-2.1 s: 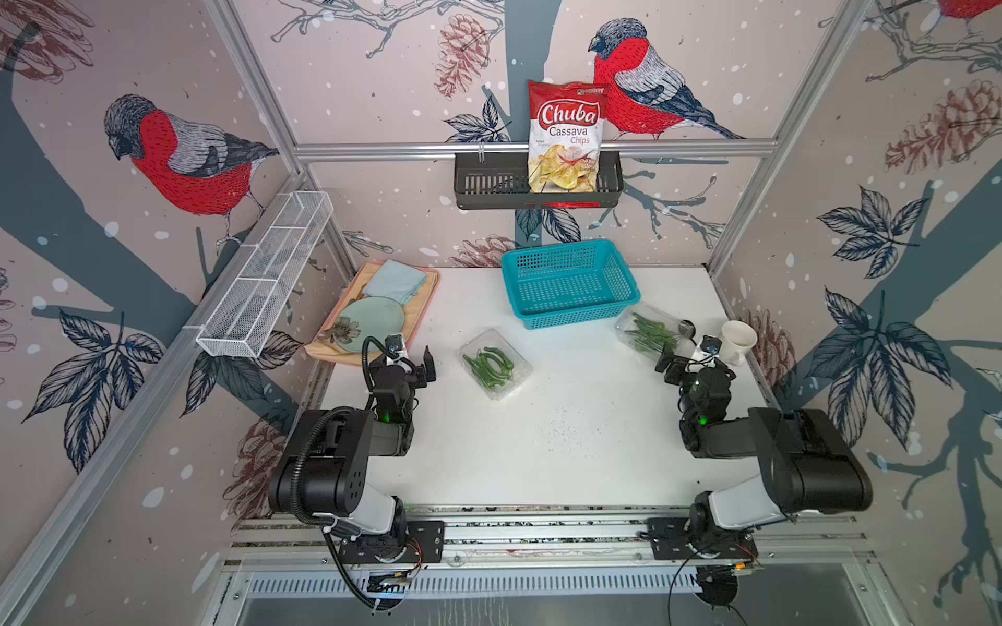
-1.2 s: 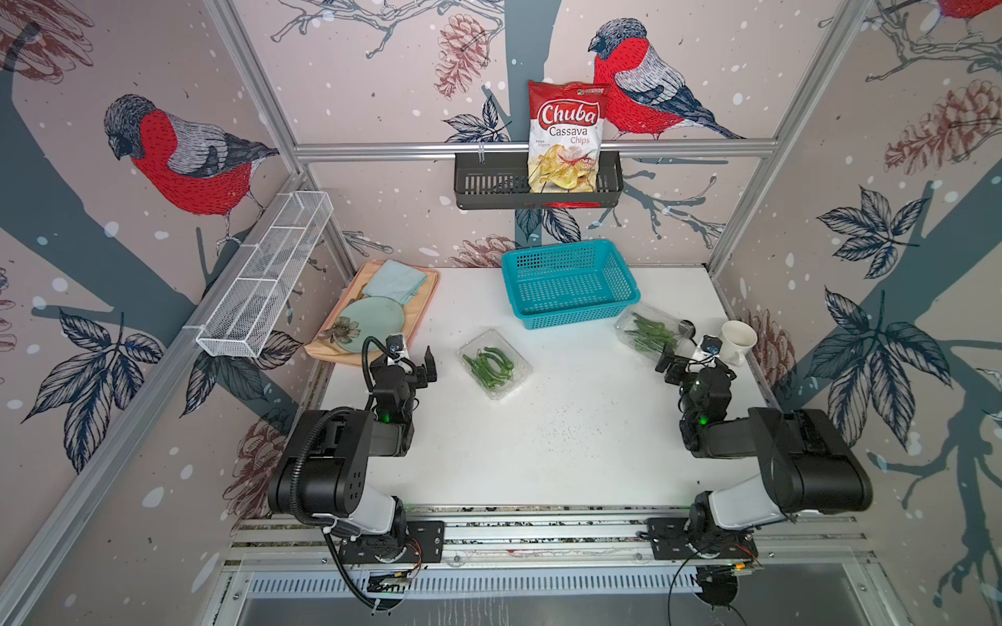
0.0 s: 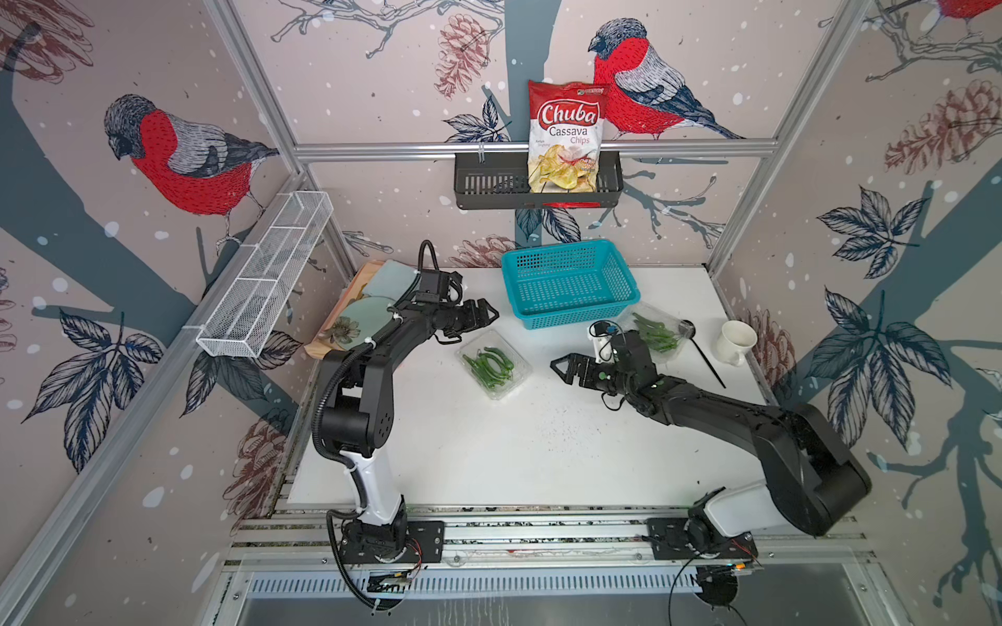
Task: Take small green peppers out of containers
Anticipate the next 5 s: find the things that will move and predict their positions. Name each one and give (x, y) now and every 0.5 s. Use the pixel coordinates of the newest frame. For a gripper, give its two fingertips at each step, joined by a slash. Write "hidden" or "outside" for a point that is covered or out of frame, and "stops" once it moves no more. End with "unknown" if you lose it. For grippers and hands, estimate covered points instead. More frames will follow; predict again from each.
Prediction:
clear plastic clamshell container: (493, 363) (503, 373) (517, 381) (520, 383) (519, 384) (523, 391) (523, 391) (525, 393) (530, 393) (535, 394) (540, 394)
small green peppers: (495, 363) (504, 374) (516, 383) (521, 386) (517, 386) (523, 394) (523, 394) (525, 396) (530, 396) (537, 396) (543, 396)
small green peppers: (485, 372) (497, 381) (515, 391) (521, 394) (521, 395) (531, 399) (531, 399) (533, 401) (538, 400) (545, 399) (549, 399)
small green peppers: (498, 358) (506, 368) (515, 377) (516, 380) (511, 381) (514, 393) (514, 394) (515, 396) (519, 396) (526, 396) (533, 396)
robot's left gripper: (472, 324)/(496, 316) (479, 348)/(504, 340) (486, 385)/(512, 377) (472, 383)/(505, 375) (497, 349)/(527, 344) (500, 370)/(530, 367) (494, 366)/(527, 367) (505, 369)/(538, 371) (510, 368)/(543, 370) (517, 369)/(550, 370) (521, 370)/(554, 371)
robot's right gripper: (552, 364)/(576, 369) (523, 379)/(539, 382) (538, 368)/(556, 372) (563, 365)/(586, 371) (558, 419)/(574, 421) (559, 384)/(572, 388) (558, 394)/(571, 401) (553, 388)/(563, 393) (564, 388)/(576, 395) (558, 385)/(568, 391) (555, 382)/(564, 388)

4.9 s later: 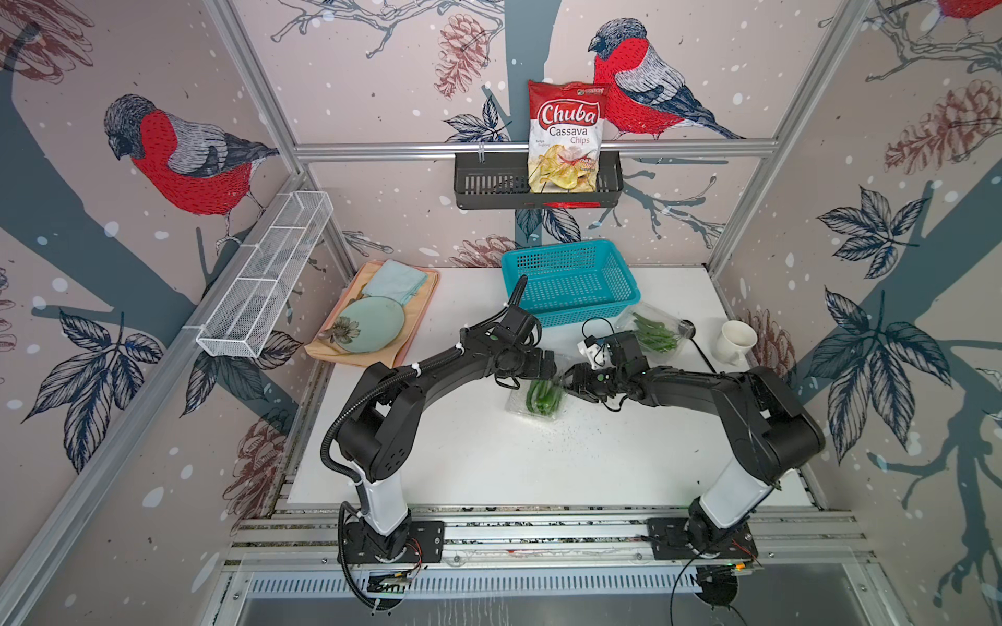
robot's left gripper: (521, 370)/(555, 371) (515, 368)/(550, 369) (511, 361)/(548, 367) (536, 399)/(574, 413) (521, 391)/(559, 401) (518, 389)/(556, 401) (525, 399)/(562, 413) (515, 385)/(549, 396) (496, 370)/(529, 377) (482, 357)/(522, 364) (464, 346)/(505, 348)

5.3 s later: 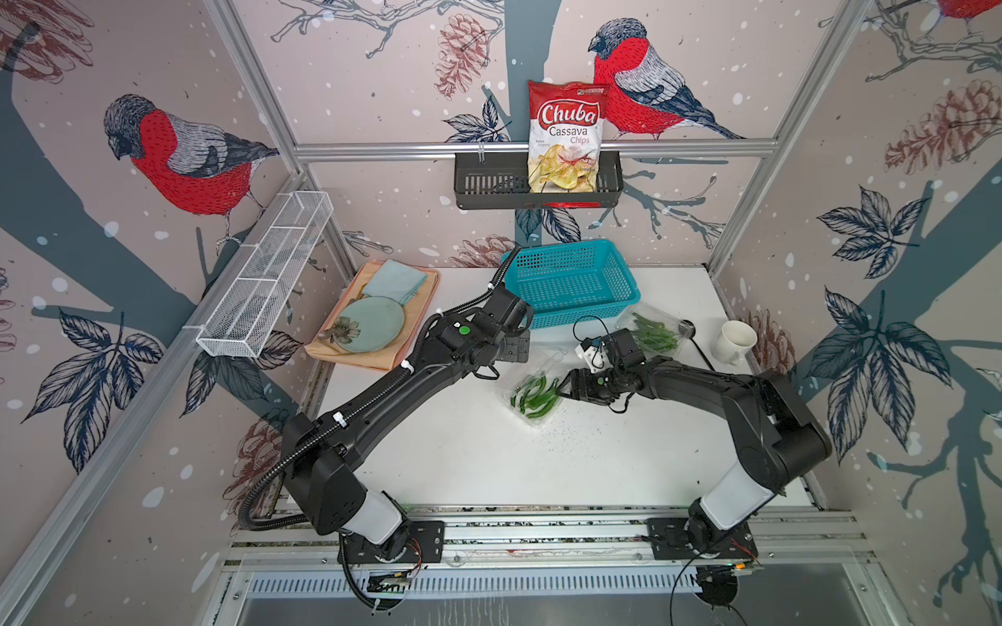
small green peppers: (535, 393) hidden (535, 393) (536, 394) (537, 396) (540, 395) (544, 393) (545, 383) (550, 354) (553, 335) hidden
robot's left gripper: (478, 338)/(519, 342) (513, 366)/(553, 382) (476, 343)/(513, 355) (456, 349)/(494, 352) (522, 381)/(548, 388) (527, 404)/(546, 409) (541, 396)/(544, 397) (537, 382)/(538, 382) (536, 354)/(538, 355) (541, 322)/(542, 322) (549, 293)/(550, 293)

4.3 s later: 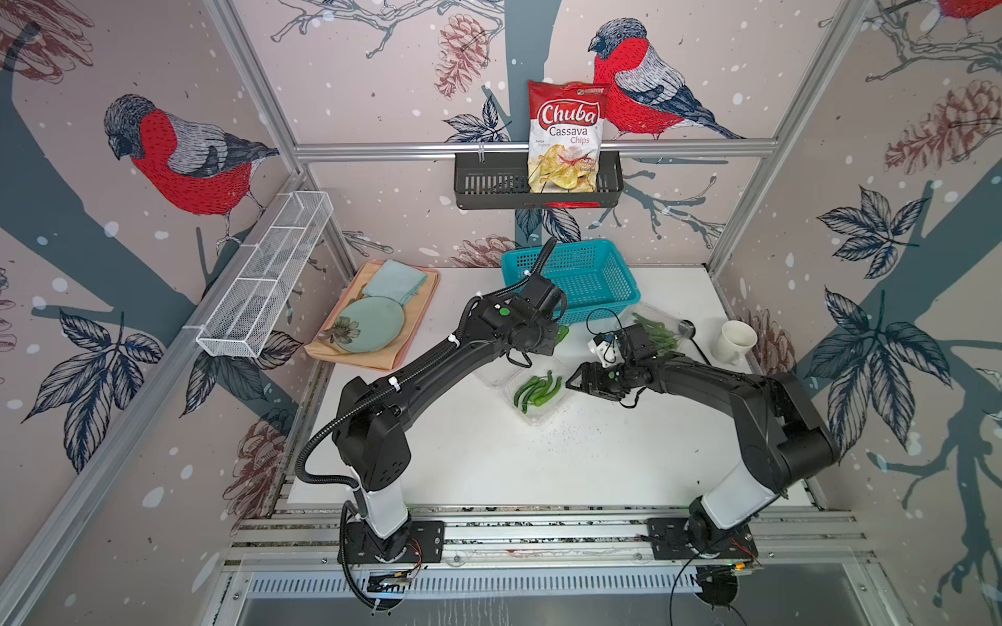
small green peppers: (553, 335) hidden hidden hidden (557, 311) stops
robot's left gripper: (540, 337)/(541, 338) (547, 287)/(548, 287) (539, 307)/(547, 307) (524, 282)/(560, 285) (533, 392)/(559, 396) (536, 410)/(559, 415) (545, 410)/(555, 412) (542, 405)/(550, 406) (544, 405)/(568, 412) (550, 408)/(564, 412) (552, 407)/(566, 411)

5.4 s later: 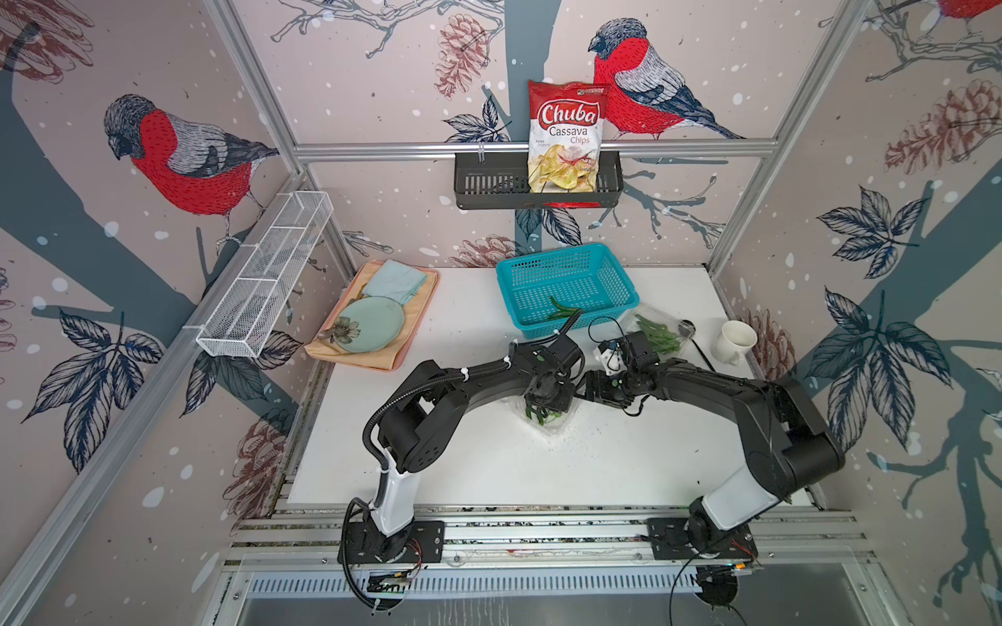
small green peppers: (548, 402) (543, 390) hidden hidden hidden (523, 310) stops
robot's left gripper: (556, 404)/(563, 406) (558, 384)/(565, 386) (550, 317)/(558, 318) (536, 304)/(542, 305) (517, 305)/(551, 307) (534, 318)/(567, 325) (528, 404)/(558, 410) (532, 407)/(557, 415) (538, 406)/(549, 409) (544, 408)/(546, 409) (550, 389)/(552, 389)

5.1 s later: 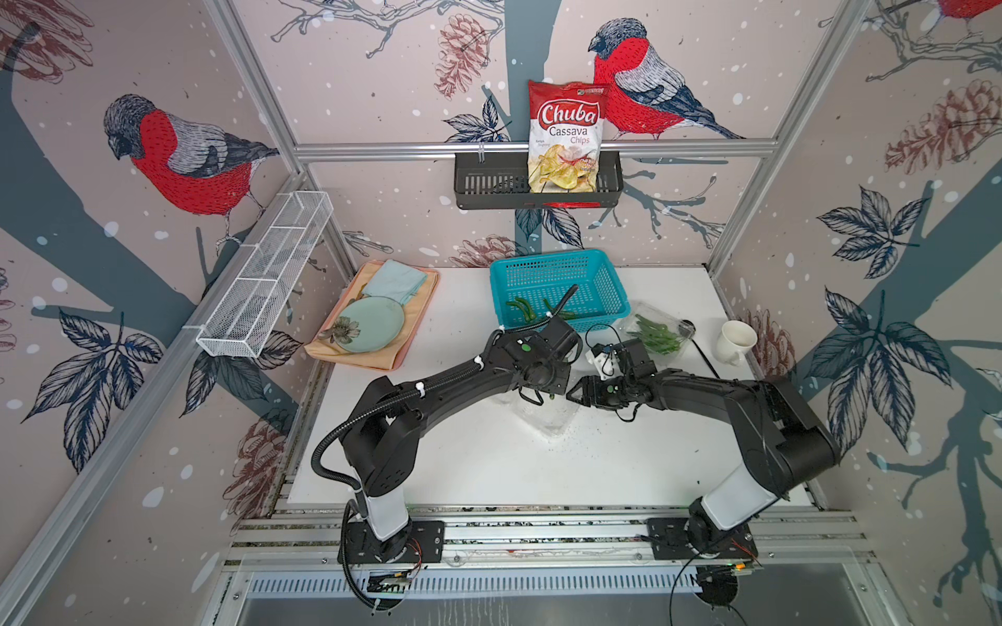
clear plastic clamshell container: (528, 388) (526, 387) (526, 387) (524, 387) (510, 392) (467, 412) (425, 442) (416, 421) (456, 392) (471, 382) (473, 379)
robot's left gripper: (551, 379)/(553, 379) (553, 295)/(555, 295) (533, 307)/(535, 307) (512, 313)/(544, 315) (476, 318)/(513, 317) (415, 374)/(455, 365) (403, 389)/(443, 378) (401, 382)/(442, 369) (409, 357)/(450, 345) (439, 370)/(475, 361) (454, 392)/(486, 389)
robot's right gripper: (569, 399)/(585, 402) (568, 400)/(583, 403) (566, 400)/(582, 402) (565, 399)/(580, 401) (555, 397)/(569, 399) (502, 401)/(515, 401) (453, 410)/(466, 413) (437, 391)/(462, 400) (511, 365)/(543, 373) (518, 371)/(550, 377) (527, 362)/(558, 369)

